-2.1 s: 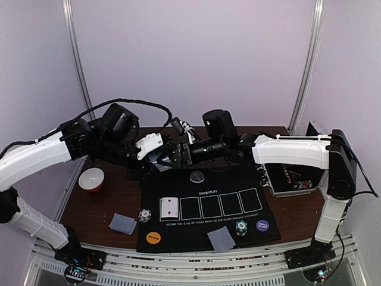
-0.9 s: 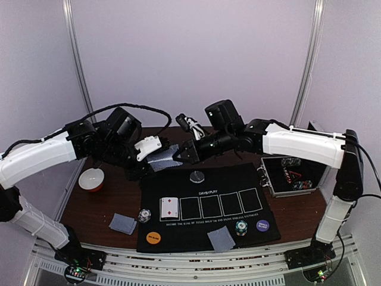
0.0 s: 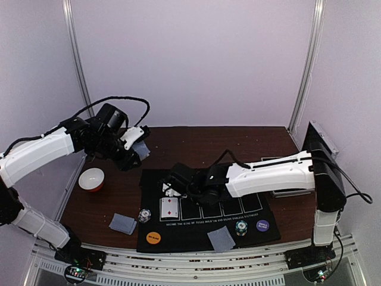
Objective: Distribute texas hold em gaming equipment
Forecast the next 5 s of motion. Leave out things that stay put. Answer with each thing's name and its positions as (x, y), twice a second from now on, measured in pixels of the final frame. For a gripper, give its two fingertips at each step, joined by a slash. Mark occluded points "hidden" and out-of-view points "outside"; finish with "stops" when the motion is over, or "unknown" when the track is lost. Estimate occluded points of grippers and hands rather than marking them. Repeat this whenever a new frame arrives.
deck of blue-backed cards: (140, 150) (139, 152) (139, 152) (139, 152) (140, 153) (146, 156) (154, 162) (154, 161) (153, 161) (153, 160) (151, 158)
diamonds face card: (140, 150) (139, 152) (139, 152) (139, 152) (140, 152) (146, 155) (154, 161) (156, 159) (159, 157) (167, 153) hidden
left gripper: (140, 163)/(145, 147) (139, 164)/(143, 149) (139, 164)/(143, 149) (139, 164)/(143, 149) (140, 165)/(145, 149) (145, 169)/(151, 152) (153, 174)/(161, 157) (153, 173)/(161, 156) (152, 173)/(160, 155) (151, 172)/(159, 155) (150, 170)/(157, 153)
right gripper: (192, 200)/(194, 201) (194, 219)/(196, 220) (194, 222)/(196, 224) (192, 223)/(194, 228) (188, 196)/(195, 204) (178, 148)/(195, 160) (160, 152)/(173, 160) (157, 156)/(163, 161) (163, 155)/(164, 157) (173, 150)/(173, 152) (213, 180)/(215, 182)

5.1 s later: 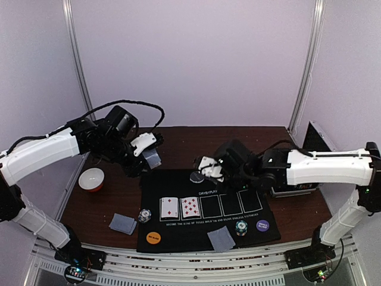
blue-backed playing card: (151, 157) (151, 158) (151, 158) (151, 158) (151, 159) (151, 159) (151, 159) (151, 158) (153, 157) (172, 150) (218, 170)
right gripper: (223, 188)/(225, 189) (220, 209)/(223, 210) (218, 221)/(220, 223) (217, 225)/(218, 227) (216, 224)/(217, 227) (195, 160)/(212, 173) (164, 149)/(181, 159) (149, 157)/(162, 166) (155, 156)/(159, 160) (178, 147)/(179, 149) (224, 164)/(225, 166)

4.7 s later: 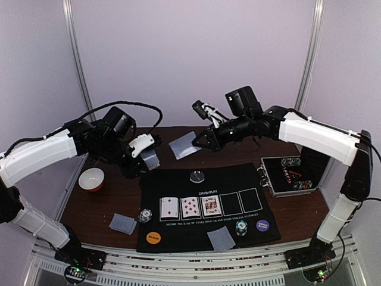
blue-backed playing card: (185, 145) (242, 188) (237, 206) (233, 206) stops
right gripper: (192, 142)/(193, 144) (247, 180)/(248, 182) (237, 198)/(237, 200) (232, 197)/(233, 199) (231, 196)/(232, 198) (228, 188)/(228, 193) (211, 166)/(215, 176) (167, 136)/(186, 149) (149, 155)/(162, 163) (150, 155)/(154, 159) (156, 153)/(157, 155)

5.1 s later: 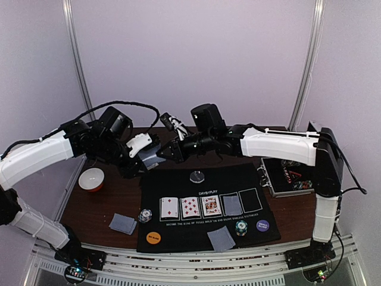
deck of blue-backed cards: (148, 159) (148, 158) (148, 158) (148, 158) (148, 158) (148, 158) (148, 158) (148, 159) (142, 164) (126, 179) (127, 182)
blue-backed playing card: (152, 156) (183, 159) (245, 177) (255, 200) (252, 202) (251, 202) stops
left gripper: (147, 170)/(154, 154) (146, 170)/(154, 154) (146, 170)/(154, 153) (146, 170)/(154, 154) (146, 170)/(154, 154) (146, 171)/(154, 154) (146, 171)/(154, 154) (146, 171)/(154, 155) (140, 175)/(148, 161) (128, 185)/(135, 174) (131, 185)/(138, 175)
right gripper: (157, 153)/(157, 155) (188, 156)/(189, 158) (251, 171)/(252, 173) (255, 192)/(256, 194) (251, 193)/(251, 196) (249, 193)/(250, 196) (248, 192)/(248, 196) (249, 188)/(248, 193) (252, 174)/(250, 182) (254, 159)/(251, 166) (250, 155)/(252, 164)

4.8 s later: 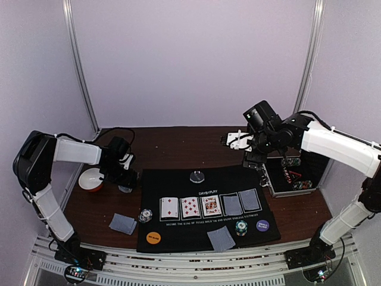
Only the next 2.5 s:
left gripper: (132, 188)/(138, 176) (131, 181)/(138, 173) (117, 175)/(123, 165) (94, 171)/(100, 161) (93, 176)/(100, 167) (97, 174)/(105, 166)
right gripper: (254, 160)/(251, 167) (243, 147)/(253, 157) (257, 143)/(268, 158) (286, 153)/(289, 170) (284, 162)/(286, 179) (280, 159)/(282, 176)

